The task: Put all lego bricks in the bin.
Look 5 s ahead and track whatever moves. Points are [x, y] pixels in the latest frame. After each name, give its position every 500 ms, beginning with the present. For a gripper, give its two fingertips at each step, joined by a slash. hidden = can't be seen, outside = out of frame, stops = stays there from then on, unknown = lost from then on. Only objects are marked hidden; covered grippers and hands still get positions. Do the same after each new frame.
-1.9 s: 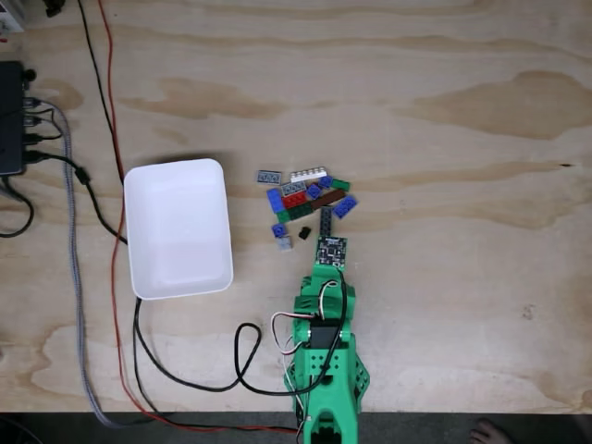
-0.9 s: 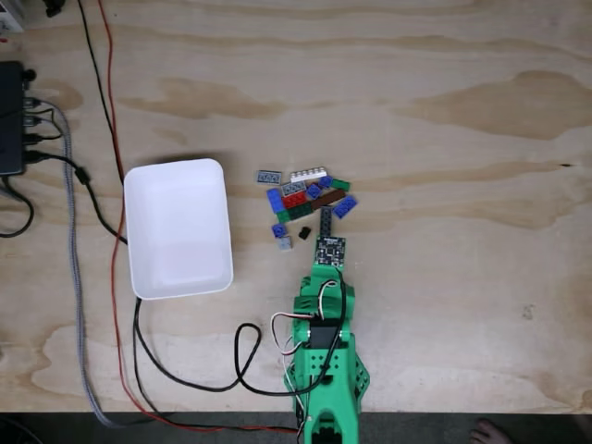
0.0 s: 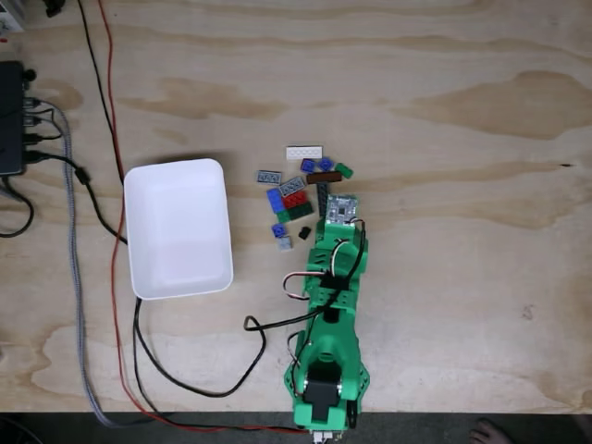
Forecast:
long dark gray lego plate: [323, 199] [323, 199] hidden hidden hidden hidden [184, 258] stops
blue rectangular lego: hidden [345, 206] [353, 188] stops
gripper: [348, 220]/[335, 218] [337, 221]/[319, 219] [341, 199]/[331, 198] [312, 194]/[306, 193] [227, 218]/[221, 217] [195, 217]/[167, 218] [309, 242]/[289, 240] [302, 245]/[286, 244] [289, 235]/[283, 235] [263, 221]/[257, 221] [195, 238]/[185, 239]

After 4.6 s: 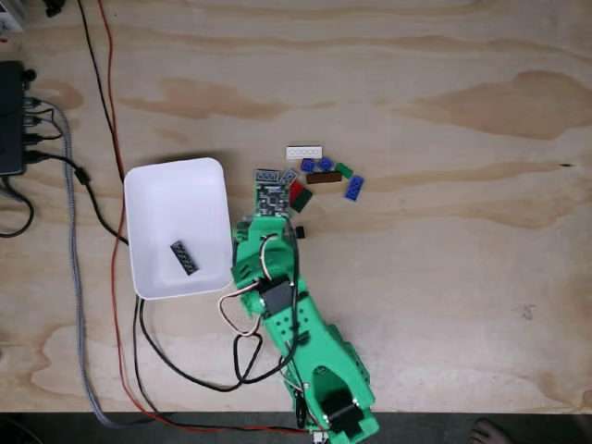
gripper: [255, 220]/[248, 219] [194, 237]/[171, 238] [288, 217]/[268, 214] [285, 224]/[270, 223] [288, 220]/[275, 220] [288, 227]/[283, 227] [225, 215]/[219, 215] [202, 235]/[175, 234] [308, 229]/[299, 228] [321, 231]/[308, 229] [310, 229]/[299, 227]

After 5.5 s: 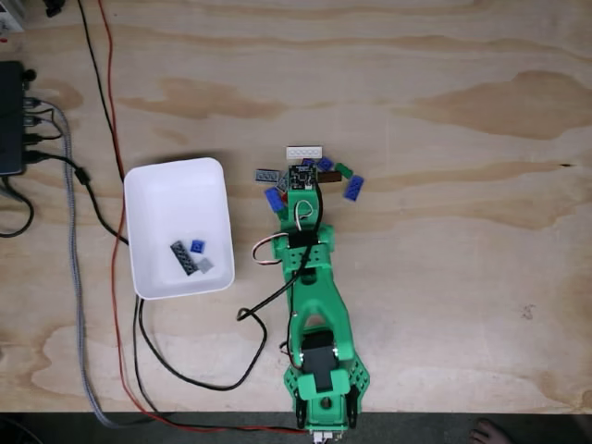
green square lego: [283, 214] [283, 214] hidden hidden [283, 214] hidden hidden hidden hidden hidden [167, 253]
gripper: [311, 228]/[300, 227] [309, 227]/[306, 227] [258, 216]/[255, 215] [193, 250]/[174, 251] [297, 219]/[279, 214] [301, 225]/[285, 225] [285, 210]/[276, 211] [281, 209]/[275, 208] [194, 230]/[188, 231] [211, 206]/[185, 203] [291, 221]/[274, 220]

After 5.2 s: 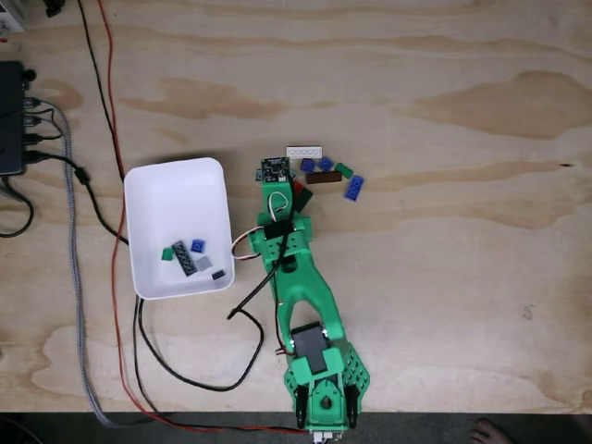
blue rectangular lego: hidden hidden hidden [222, 205] [186, 223] [187, 212] stops
dark green rectangular lego: [302, 200] [303, 199] [304, 199] [304, 199] [304, 199] hidden hidden hidden hidden hidden [164, 220]
red lego: [292, 191] [294, 190] [296, 189] [296, 189] [296, 189] [296, 189] [296, 187] [298, 181] hidden hidden hidden
gripper: [289, 223]/[274, 223] [283, 201]/[272, 201] [278, 204]/[272, 204] [207, 222]/[201, 223] [220, 206]/[196, 202] [301, 217]/[283, 209] [310, 207]/[293, 197] [314, 211]/[309, 209] [228, 215]/[222, 214] [206, 206]/[180, 198] [288, 195]/[270, 189]

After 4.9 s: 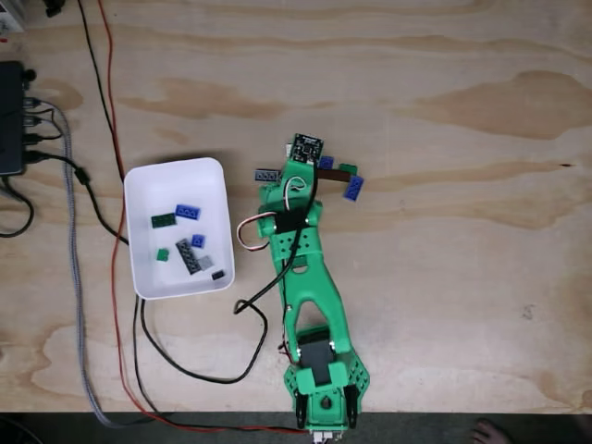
gray rectangular lego: [266, 176] [266, 176] hidden hidden hidden hidden hidden hidden hidden [211, 226] [211, 226]
gripper: [295, 192]/[275, 186] [271, 186]/[257, 171] [262, 180]/[253, 163] [282, 178]/[281, 177] [285, 186]/[275, 169] [275, 184]/[259, 171] [282, 179]/[272, 169] [184, 226]/[167, 220] [281, 174]/[261, 156] [311, 193]/[288, 180] [312, 190]/[290, 179]

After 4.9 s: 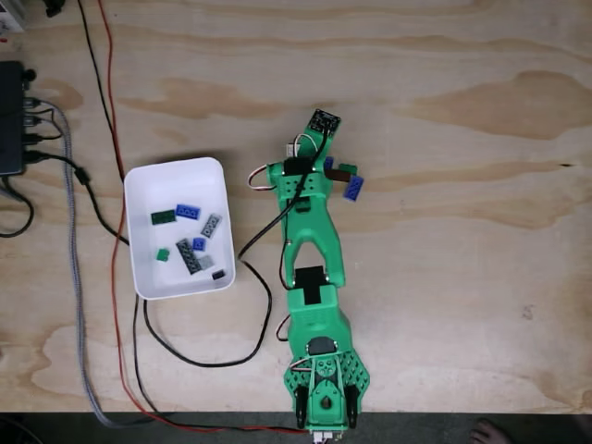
narrow green lego: [348, 168] [349, 167] [349, 167] [349, 167] hidden [349, 167] [347, 161] [345, 155] stops
gripper: [311, 193]/[288, 181] [318, 181]/[305, 175] [251, 182]/[237, 176] [177, 225]/[157, 218] [328, 175]/[321, 167] [352, 193]/[346, 182] [355, 178]/[348, 166] [346, 194]/[335, 180] [350, 200]/[345, 194] [244, 198]/[236, 193] [205, 211]/[179, 193]

